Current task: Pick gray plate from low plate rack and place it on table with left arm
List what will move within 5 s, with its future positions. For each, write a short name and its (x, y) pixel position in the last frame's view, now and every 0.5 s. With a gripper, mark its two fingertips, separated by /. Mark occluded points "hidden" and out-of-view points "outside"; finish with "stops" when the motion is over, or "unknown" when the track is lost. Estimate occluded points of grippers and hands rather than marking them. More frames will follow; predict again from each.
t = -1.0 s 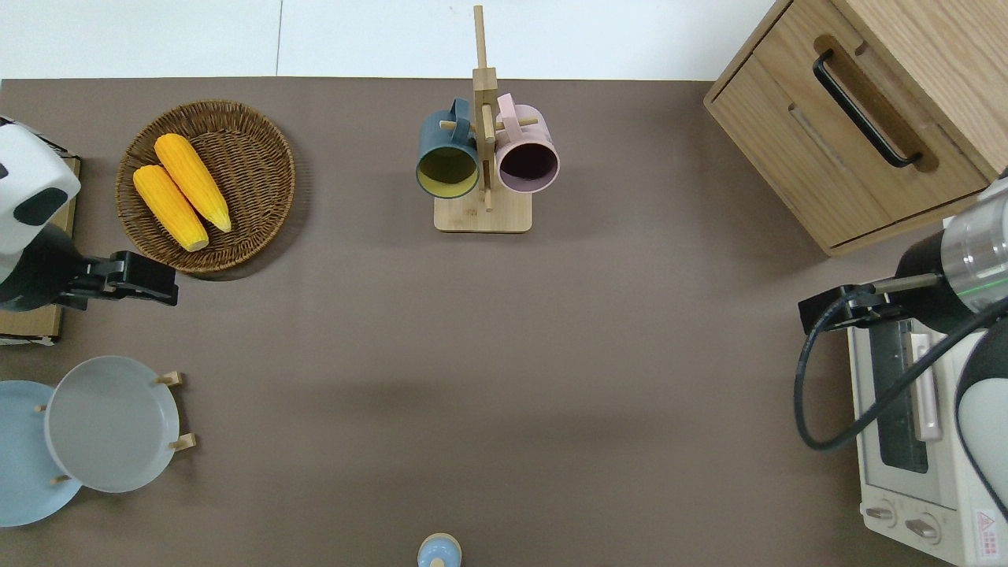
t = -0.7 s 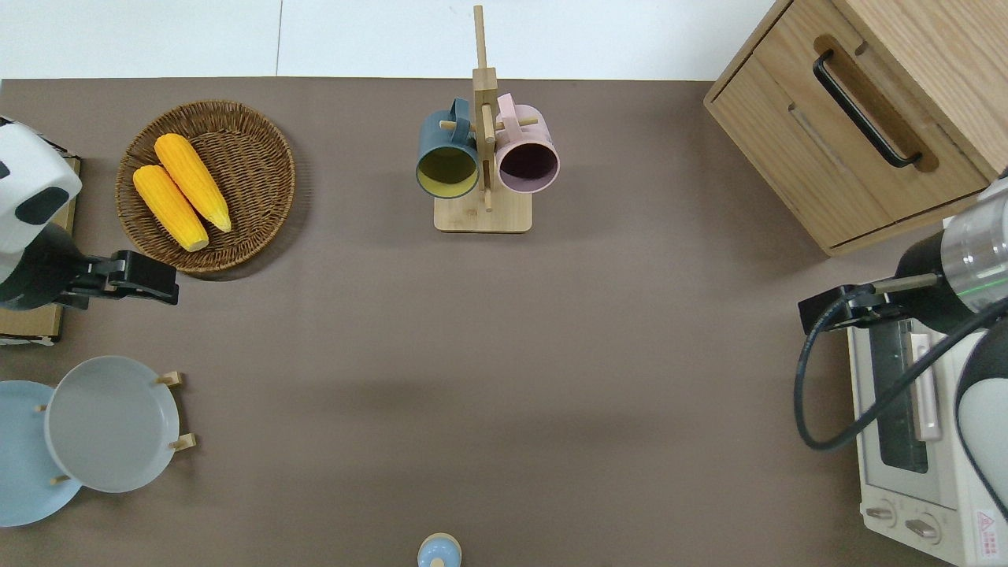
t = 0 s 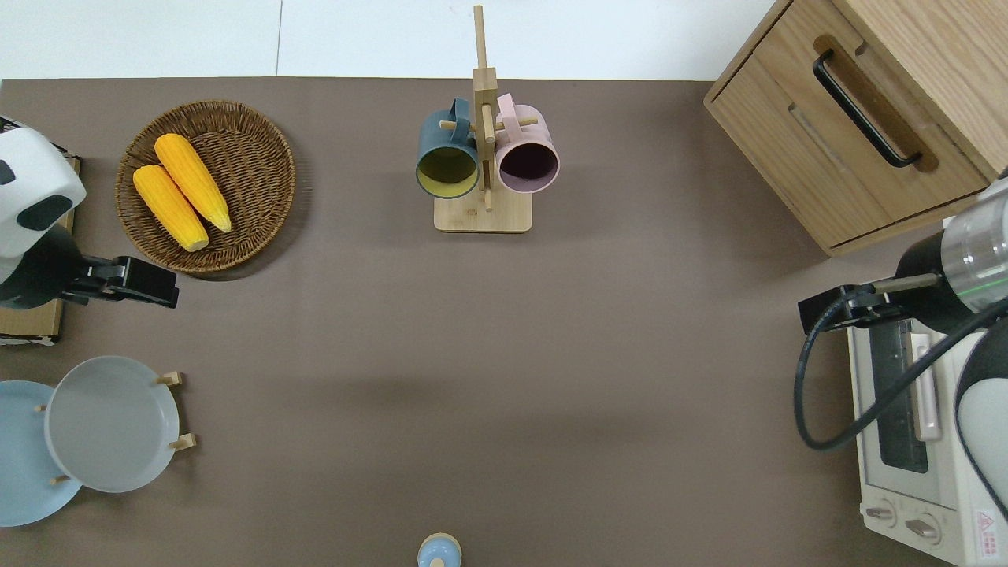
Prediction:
gray plate: (112, 424) (112, 424) (112, 424) (112, 424) (112, 424) (112, 424) (112, 424) (112, 424) (112, 423) (109, 422) (88, 422)
left gripper: (172, 290)/(176, 291) (168, 296)/(175, 297) (167, 340)/(173, 342) (133, 356)/(139, 357) (98, 372)/(106, 373) (66, 388)/(74, 388) (64, 395)/(74, 396) (73, 411)/(85, 411) (77, 415)/(92, 417) (81, 412)/(85, 413) (55, 409)/(59, 410)

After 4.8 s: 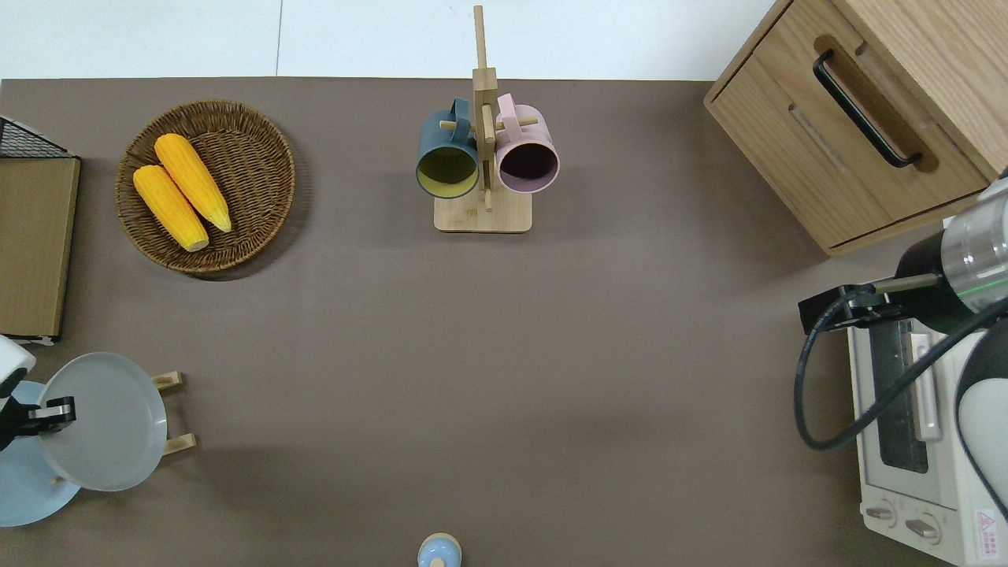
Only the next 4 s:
gray plate: (102, 421) (65, 423) (135, 409) (213, 395) (277, 389) (286, 392) (298, 395) (310, 398) (312, 398)
left gripper: (72, 409)/(77, 411) (28, 408)/(33, 410) (92, 398)/(97, 400) (165, 388)/(169, 390) (230, 380)/(235, 381) (243, 380)/(246, 381) (254, 384)/(258, 385) (266, 388)/(270, 390) (243, 371)/(249, 373)

